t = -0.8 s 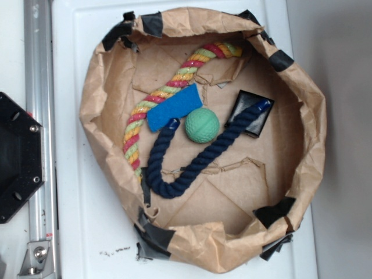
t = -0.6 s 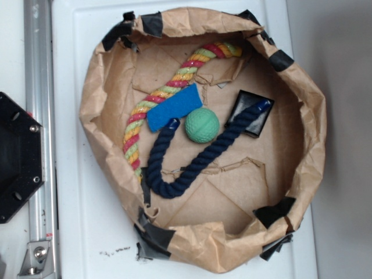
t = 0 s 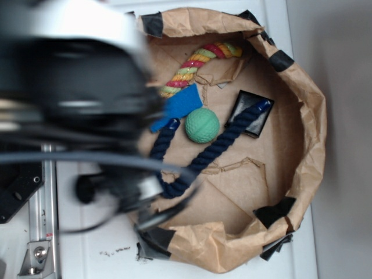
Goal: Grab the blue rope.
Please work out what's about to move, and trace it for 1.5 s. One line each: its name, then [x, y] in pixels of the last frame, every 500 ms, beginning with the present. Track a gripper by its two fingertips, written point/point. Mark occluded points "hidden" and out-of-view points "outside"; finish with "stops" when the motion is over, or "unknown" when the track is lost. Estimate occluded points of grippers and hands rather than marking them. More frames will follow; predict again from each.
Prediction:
black robot gripper: [113, 119]/[110, 160] [210, 129]/[210, 169] [196, 151]/[196, 184] [180, 155]/[181, 174]

